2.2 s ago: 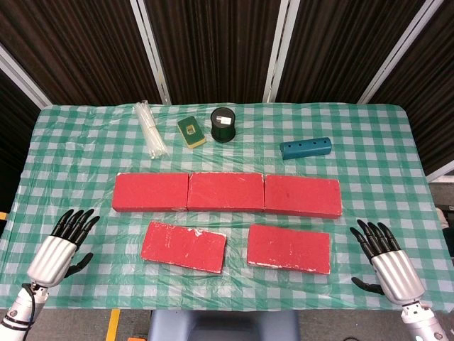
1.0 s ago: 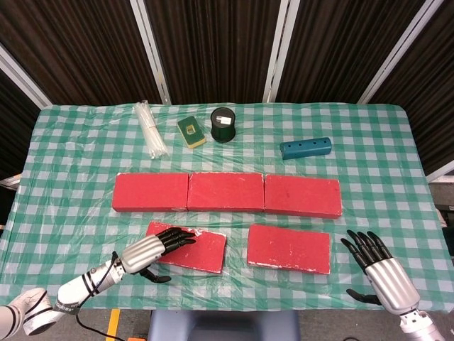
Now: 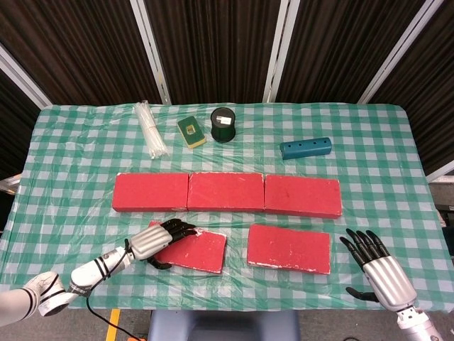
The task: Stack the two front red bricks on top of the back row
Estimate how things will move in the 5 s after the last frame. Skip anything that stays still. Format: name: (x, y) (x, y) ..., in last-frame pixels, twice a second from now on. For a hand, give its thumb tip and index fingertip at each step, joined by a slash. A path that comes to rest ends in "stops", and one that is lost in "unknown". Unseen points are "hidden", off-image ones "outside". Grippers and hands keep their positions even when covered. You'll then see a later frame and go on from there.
red brick: (184, 247) (183, 247) (178, 244) (175, 206) (193, 186) stops
left robot hand: (171, 266)/(197, 232) (169, 266)/(194, 230) (163, 264)/(189, 227) (161, 229)/(180, 187) (180, 207)/(195, 166) (184, 207)/(200, 166) (186, 208)/(202, 169) (187, 208)/(203, 169) (186, 207)/(203, 169) (181, 209)/(198, 172) (154, 228)/(173, 190)
right robot hand: (346, 288)/(340, 237) (345, 288)/(340, 237) (345, 288)/(340, 237) (345, 288)/(337, 237) (346, 284)/(340, 233) (347, 283)/(341, 232) (348, 283)/(343, 232) (349, 283)/(344, 232) (348, 283)/(344, 232) (346, 283)/(342, 232) (329, 283)/(324, 232)

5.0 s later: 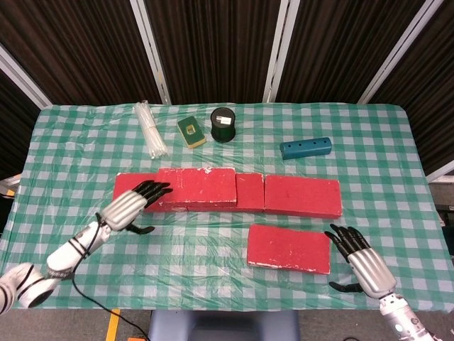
red brick: (289, 249) (289, 249) (289, 249) (290, 235) (293, 198) (291, 182) (284, 185) (279, 187) stops
left robot hand: (154, 228)/(173, 190) (114, 264)/(126, 225) (115, 265)/(128, 227) (113, 264)/(125, 226) (110, 263)/(122, 225) (107, 257)/(117, 220) (104, 254)/(113, 216) stops
right robot hand: (329, 283)/(324, 232) (292, 274)/(282, 227) (286, 271)/(278, 227) (289, 257)/(282, 212) (292, 222)/(283, 176) (291, 203)/(279, 160) (284, 204)/(271, 164) (280, 206)/(267, 167) stops

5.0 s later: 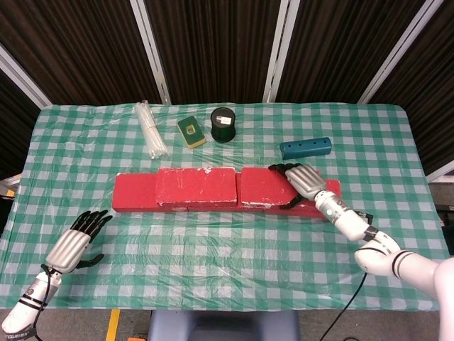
left robot hand: (103, 254)/(112, 216) (102, 254)/(111, 216) (102, 254)/(111, 216) (102, 254)/(111, 215) (103, 254)/(111, 215) (103, 254)/(113, 216) (104, 255)/(113, 217) (104, 255)/(113, 216) (103, 254)/(113, 216) (103, 254)/(112, 216) (94, 251)/(100, 213)
right robot hand: (279, 207)/(268, 168) (277, 207)/(268, 165) (277, 208)/(267, 165) (276, 208)/(266, 166) (276, 207)/(267, 163) (307, 206)/(303, 163) (327, 210)/(327, 173) (323, 214)/(323, 181) (315, 214)/(315, 179) (318, 213)/(319, 174) (340, 240)/(347, 192)

